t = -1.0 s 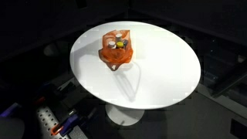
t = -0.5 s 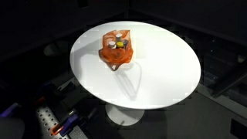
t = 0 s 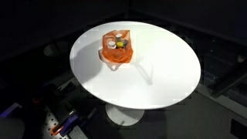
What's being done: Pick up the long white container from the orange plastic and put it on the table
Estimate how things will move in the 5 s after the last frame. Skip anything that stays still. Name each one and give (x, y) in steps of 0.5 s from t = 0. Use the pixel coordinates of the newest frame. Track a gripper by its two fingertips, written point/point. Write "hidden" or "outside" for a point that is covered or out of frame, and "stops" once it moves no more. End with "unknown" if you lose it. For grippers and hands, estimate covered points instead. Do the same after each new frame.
long white container: (119, 43) (119, 43) (119, 43) (119, 43) (119, 43) (119, 43) (119, 43) (119, 43) (119, 43) (119, 38) (126, 25)
gripper: outside (124, 6)/(108, 1) (128, 9)/(112, 4) (128, 13)/(113, 8) (126, 24)/(113, 18) (126, 34)/(114, 27) (125, 38)/(114, 32) (124, 40)/(114, 35) (121, 38)/(117, 36) (122, 33)/(117, 30) (130, 18)/(125, 16)

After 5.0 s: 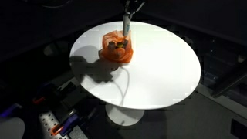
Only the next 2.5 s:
long white container: (126, 25) (131, 36) (136, 46) (140, 54) stops
gripper: (130, 18)/(125, 16) (144, 25)/(140, 22) (143, 44)/(139, 40) (144, 50)/(139, 45) (145, 43)/(136, 34) (146, 35)/(135, 28)

